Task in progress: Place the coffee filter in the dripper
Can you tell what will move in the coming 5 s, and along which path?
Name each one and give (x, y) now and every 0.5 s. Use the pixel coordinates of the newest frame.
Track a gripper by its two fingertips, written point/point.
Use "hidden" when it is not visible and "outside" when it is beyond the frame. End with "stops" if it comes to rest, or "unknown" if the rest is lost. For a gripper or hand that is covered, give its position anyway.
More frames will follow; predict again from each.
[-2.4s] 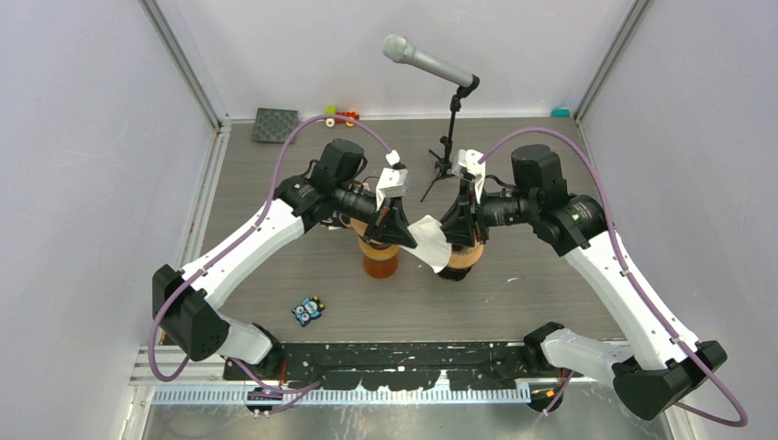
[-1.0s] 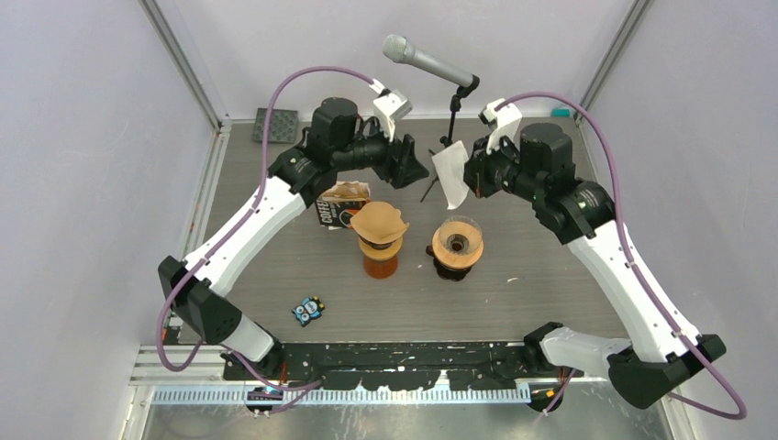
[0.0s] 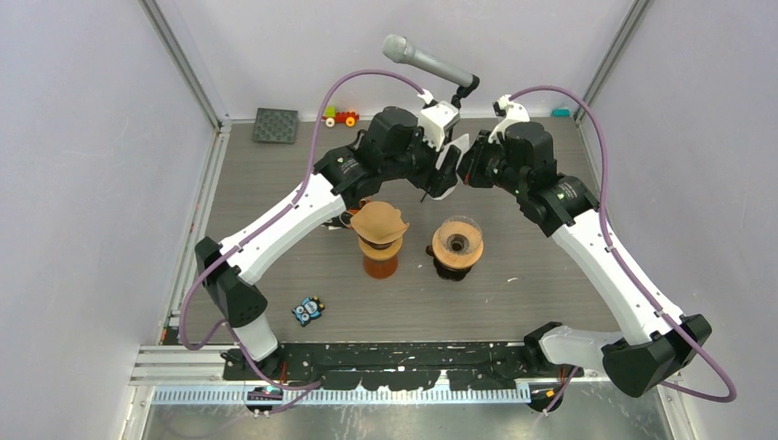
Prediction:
robot's left gripper: (434, 162)/(457, 181) (435, 159)/(456, 177) (432, 156)/(452, 174) (427, 149)/(449, 169) (427, 144)/(448, 165) (435, 153)/(447, 166) (447, 161)/(448, 163) (447, 161)/(448, 162) (442, 158)/(443, 159) (437, 158)/(438, 159) (436, 158)/(437, 159)

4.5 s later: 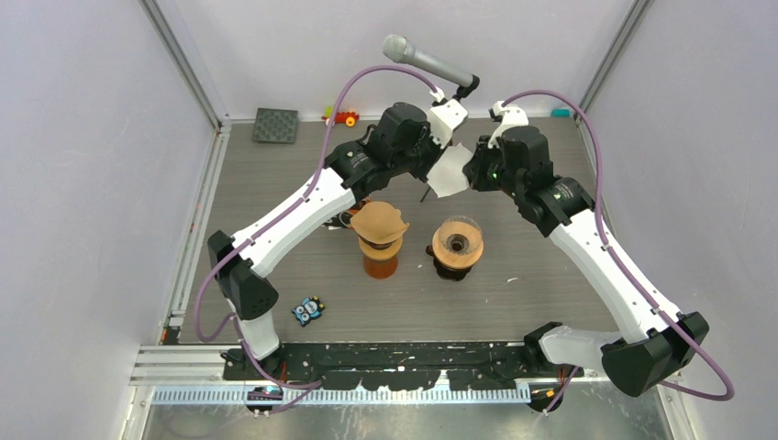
white paper coffee filter: (449, 171) (449, 174) (449, 174) (443, 184) (444, 189) (449, 191) (453, 189) (466, 182) stops
robot's left gripper: (437, 158)/(438, 159) (436, 158)/(437, 159) (435, 159)/(436, 160) (438, 169)/(438, 170) (444, 178)/(445, 179) (446, 179)/(447, 180) (441, 168)/(454, 178) (442, 176)/(460, 186) (444, 182)/(461, 192) stops
robot's right gripper: (465, 169)/(467, 169) (467, 170)/(467, 170) (467, 171)/(468, 171) (458, 174)/(469, 172) (456, 176)/(467, 173) (463, 176)/(464, 176) (471, 172)/(471, 172) (481, 166)/(481, 166) stops

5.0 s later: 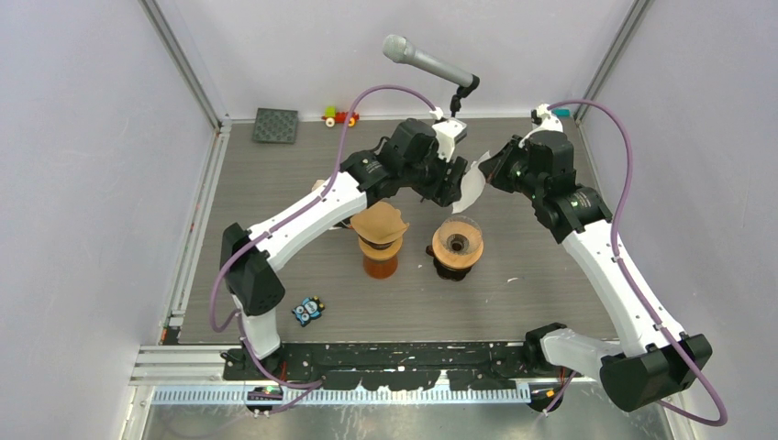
white paper coffee filter: (469, 184) (465, 184) (465, 184) (466, 184) (464, 184) (462, 184) (461, 188) (461, 197) (461, 205) (464, 207) (474, 196)
robot's left gripper: (441, 183)/(461, 196) (439, 176)/(461, 192) (438, 175)/(461, 193) (443, 179)/(460, 195) (443, 180)/(457, 194) (449, 188)/(450, 189) (452, 192)/(453, 193) (454, 192)/(455, 193) (453, 202)/(453, 203) (453, 202)/(453, 203) (443, 184)/(456, 200)
robot's right gripper: (483, 166)/(483, 166) (479, 167)/(479, 167) (477, 167)/(477, 167) (477, 168)/(477, 168) (476, 169)/(476, 169) (475, 171)/(475, 171) (475, 175)/(488, 178) (482, 188)/(500, 184) (480, 196)/(496, 189) (485, 195)/(488, 193) (494, 187)/(494, 187)

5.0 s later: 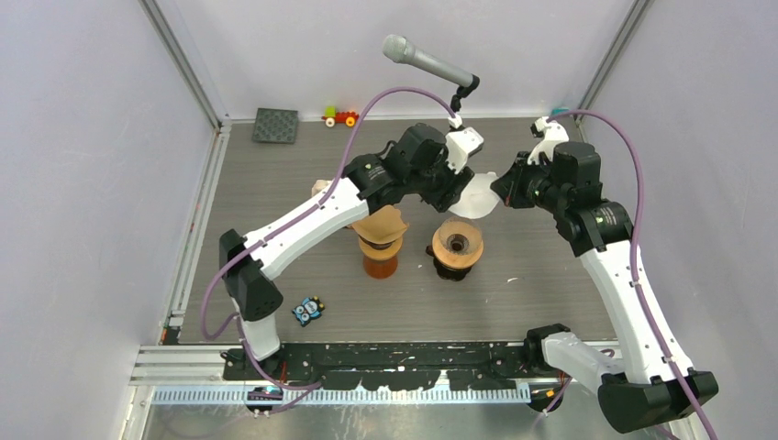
white paper coffee filter: (474, 196) (474, 187) (475, 186) (469, 190) (468, 191) (471, 189) (473, 188) (471, 188) (468, 184) (464, 186) (457, 210)
robot's left gripper: (444, 182)/(459, 198) (435, 176)/(456, 186) (444, 183)/(458, 189) (449, 185)/(453, 187) (447, 184)/(454, 187) (444, 187)/(460, 192) (448, 192)/(455, 193) (444, 190)/(456, 193) (447, 190)/(450, 190) (449, 187)/(450, 188) (441, 203)/(442, 203)
robot's right gripper: (495, 185)/(495, 185) (496, 179)/(496, 179) (497, 179)/(497, 179) (492, 183)/(492, 183) (490, 184)/(490, 184) (495, 182)/(495, 182) (496, 182)/(496, 182) (494, 182)/(494, 182) (493, 181)/(493, 181) (484, 185)/(493, 187) (479, 191)/(502, 189)

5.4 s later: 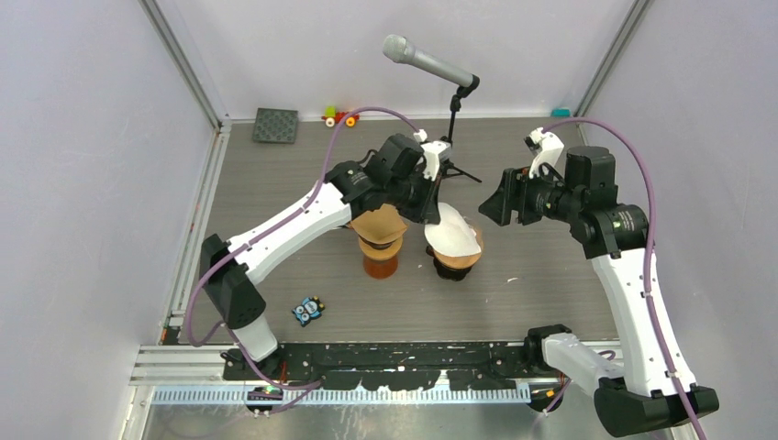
robot's right gripper: (482, 207)/(503, 202) (480, 221)/(499, 212) (472, 235)/(491, 227) (479, 235)/(485, 232) (481, 233)/(481, 233) (481, 227)/(481, 227) (483, 228)/(483, 228) (483, 230)/(483, 230) (481, 226)/(486, 222) (477, 231)/(487, 227) (473, 233)/(484, 229)

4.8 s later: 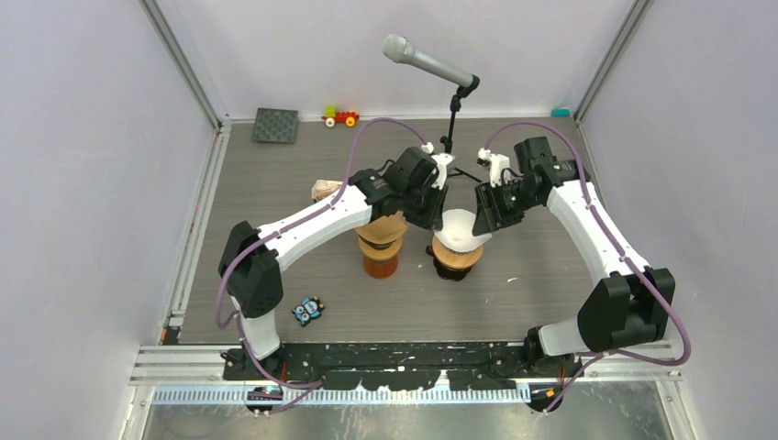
robot's left gripper: (438, 225)/(442, 227) (436, 228)/(444, 232) (438, 229)/(447, 233) (437, 225)/(453, 231) (438, 228)/(454, 234) (437, 231)/(453, 237) stops

